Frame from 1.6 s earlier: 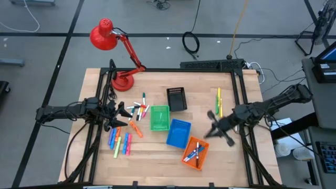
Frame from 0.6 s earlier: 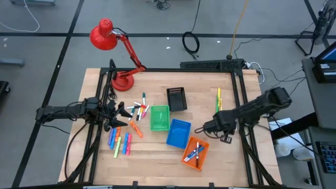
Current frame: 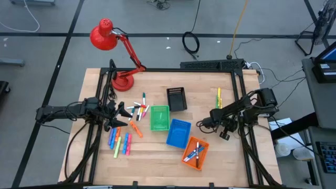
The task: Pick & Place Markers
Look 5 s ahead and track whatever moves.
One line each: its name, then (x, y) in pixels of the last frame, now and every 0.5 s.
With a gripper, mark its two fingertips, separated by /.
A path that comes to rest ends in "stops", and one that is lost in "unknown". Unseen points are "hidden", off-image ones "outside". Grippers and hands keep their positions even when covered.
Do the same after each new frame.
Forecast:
white marker with green cap: hidden hidden hidden hidden hidden hidden hidden (227, 120) (233, 121) (233, 124) (225, 134)
white marker with green cap: hidden hidden hidden hidden hidden hidden hidden hidden (236, 120) (236, 123) (234, 128)
robot's right gripper: (236, 127)/(236, 127) (238, 127)/(238, 127) (232, 123)/(232, 123) (237, 134)/(237, 134) (240, 133)/(240, 133) (240, 132)/(240, 132) (227, 117)/(227, 117) (230, 101)/(230, 101) (235, 109)/(235, 109) (229, 116)/(229, 116) (230, 113)/(230, 113)

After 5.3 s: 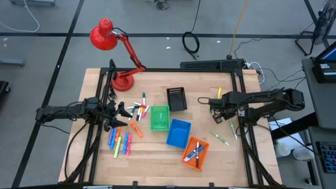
white marker with green cap: (220, 138) (215, 147) (214, 150) (214, 151) (213, 151) (213, 151) (213, 151) (213, 151) hidden hidden hidden
white marker with green cap: (233, 129) (233, 129) (232, 129) (230, 130) (227, 130) (222, 128) (215, 129) (201, 140) (195, 151) (192, 154) (192, 154)
robot's right gripper: (227, 117)/(228, 117) (224, 119)/(230, 117) (228, 124)/(233, 122) (227, 127)/(231, 125) (218, 126)/(220, 125) (223, 125)/(223, 125) (209, 120)/(210, 119) (195, 130)/(195, 129) (193, 151)/(193, 150) (194, 155)/(194, 152) (194, 157)/(193, 151)

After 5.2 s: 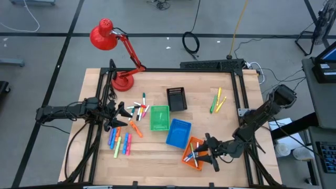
white marker with green cap: hidden hidden hidden hidden hidden (212, 133) (197, 141) (192, 151) (191, 158) (192, 154) (192, 153)
robot's right gripper: (195, 159)/(194, 153) (210, 151)/(212, 146) (212, 153)/(215, 148) (215, 148)/(217, 146) (218, 145)/(218, 144) (213, 135)/(213, 135) (196, 142)/(196, 142) (196, 159)/(196, 158) (196, 160)/(196, 154) (193, 155)/(193, 147) (202, 133)/(204, 125)

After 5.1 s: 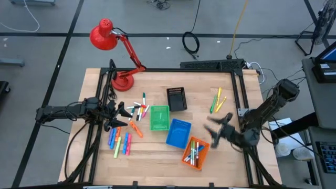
yellow pen: (221, 104) (221, 104) hidden hidden (219, 99) (215, 100) (211, 98) (209, 97) (207, 96) (207, 96) hidden
yellow pen: (219, 97) (219, 97) (219, 97) (219, 97) (219, 96) (200, 89) (194, 88) stops
robot's right gripper: (205, 123)/(208, 117) (212, 95)/(218, 91) (191, 127)/(192, 121) (216, 105)/(221, 104) (217, 107)/(222, 106) (215, 105)/(219, 104) (210, 101)/(214, 100) (208, 97)/(212, 96) (207, 98)/(211, 97) (211, 99)/(211, 99) (201, 97)/(202, 97)

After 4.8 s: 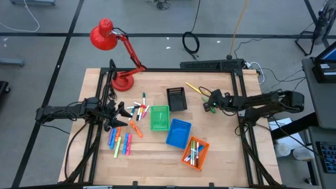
yellow pen: (209, 97) (185, 114) (180, 126) (178, 135) stops
green pen: (208, 105) (208, 105) (208, 105) (208, 105) (208, 105) (208, 105) (208, 105) (208, 105) (205, 106) (197, 118) (190, 129)
robot's right gripper: (208, 97)/(209, 97) (190, 105)/(190, 104) (176, 128)/(176, 128) (175, 133)/(175, 131) (175, 132)/(175, 130) (185, 117)/(186, 114) (204, 108)/(208, 105) (208, 107)/(211, 105) (209, 107)/(210, 107) (195, 108)/(195, 108) (186, 123)/(186, 122)

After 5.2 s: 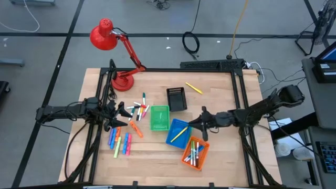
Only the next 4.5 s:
green pen: (189, 132) (191, 130) hidden hidden hidden hidden hidden hidden hidden (200, 136)
robot's right gripper: (188, 124)/(188, 123) (193, 123)/(193, 118) (190, 125)/(190, 119) (189, 127)/(188, 122) (191, 130)/(190, 127) (189, 128)/(189, 126) (188, 130)/(188, 130) (193, 123)/(193, 123) (185, 130)/(185, 130) (191, 123)/(191, 123)

